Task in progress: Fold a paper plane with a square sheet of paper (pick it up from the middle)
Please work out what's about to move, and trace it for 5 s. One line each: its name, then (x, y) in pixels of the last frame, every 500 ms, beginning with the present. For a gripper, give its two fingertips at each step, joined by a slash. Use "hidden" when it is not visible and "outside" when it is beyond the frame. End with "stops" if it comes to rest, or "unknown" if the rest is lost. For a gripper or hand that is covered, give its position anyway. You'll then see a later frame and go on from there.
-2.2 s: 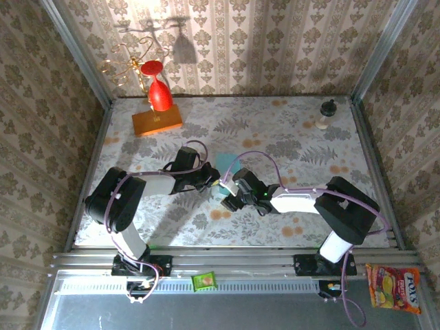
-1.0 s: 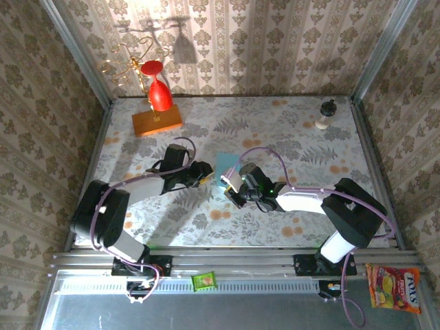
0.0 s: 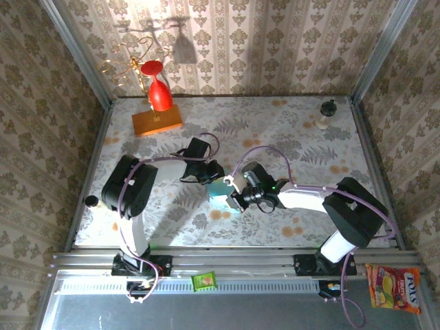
robot's left gripper: (221, 178)/(224, 176) (223, 178)/(225, 177) (219, 174)/(222, 173) (216, 180)/(218, 179) (218, 180)/(220, 179) (219, 180)/(220, 179) (219, 180)/(220, 179) (219, 180)/(220, 179) (219, 180)/(220, 179) (219, 180)/(220, 179) (212, 171)/(216, 168)

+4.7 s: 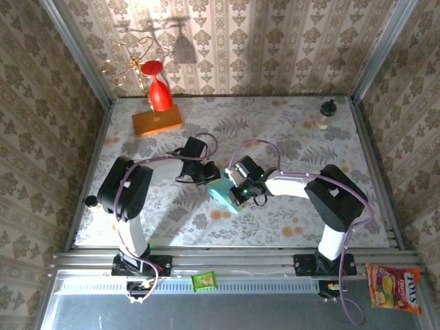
robot's left gripper: (217, 179)/(220, 178) (214, 179)/(219, 177) (221, 186)/(222, 185) (220, 191)/(221, 190) stops
robot's right gripper: (232, 196)/(233, 196) (231, 195)/(231, 195) (231, 195)/(231, 195) (230, 195)/(231, 194) (230, 195)/(231, 195) (230, 195)/(232, 194) (230, 195)/(232, 194) (232, 190)/(238, 188) (230, 198)/(233, 197) (228, 205)/(230, 204) (226, 204)/(228, 203)

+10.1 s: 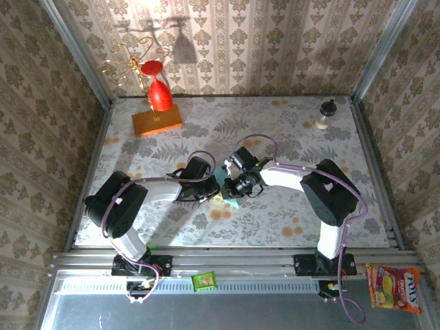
robot's left gripper: (219, 192)/(219, 191) (219, 192)/(219, 191) (219, 191)/(220, 191) (221, 190)/(221, 190) (222, 189)/(223, 189) (223, 186)/(223, 186) (226, 189)/(227, 189) (220, 186)/(221, 186) (208, 181)/(209, 180) (204, 176)/(208, 173) (208, 188)/(215, 182)
robot's right gripper: (224, 196)/(225, 196) (226, 201)/(227, 200) (235, 204)/(236, 204) (241, 202)/(243, 202) (231, 197)/(232, 197) (232, 197)/(233, 197) (233, 197)/(233, 197) (233, 195)/(234, 195) (233, 195)/(234, 195) (226, 185)/(231, 186) (229, 186)/(235, 188)

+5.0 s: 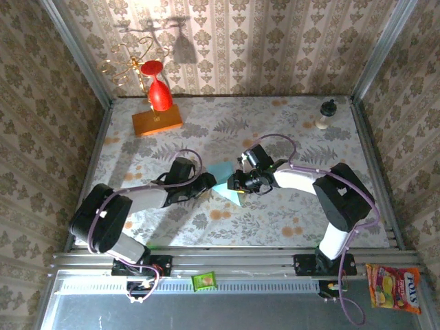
robot's left gripper: (208, 187)/(215, 182) (211, 187)/(217, 182) (211, 187)/(216, 182) (214, 185)/(218, 180) (215, 183)/(218, 180) (217, 183)/(219, 181) (218, 183)/(218, 182) (215, 179)/(215, 179) stops
robot's right gripper: (229, 186)/(235, 188) (232, 189)/(237, 190) (233, 189)/(237, 190) (233, 189)/(237, 190) (233, 189)/(237, 190) (233, 188)/(236, 189) (233, 188)/(237, 189) (242, 170)/(251, 169) (228, 191)/(236, 184) (226, 191)/(233, 185) (228, 190)/(233, 185)

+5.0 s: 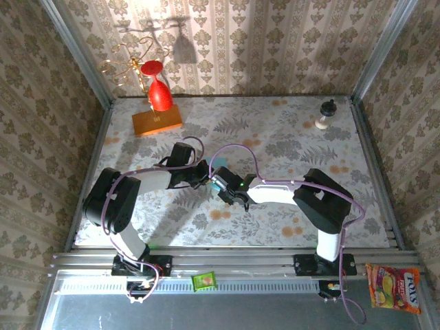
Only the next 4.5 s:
robot's left gripper: (216, 176)/(217, 176) (205, 176)/(209, 170) (190, 176)/(196, 169) (206, 183)/(211, 178) (211, 182)/(215, 179) (211, 183)/(216, 179) (212, 183)/(216, 179) (212, 183)/(216, 179) (210, 181)/(214, 177) (204, 180)/(208, 176)

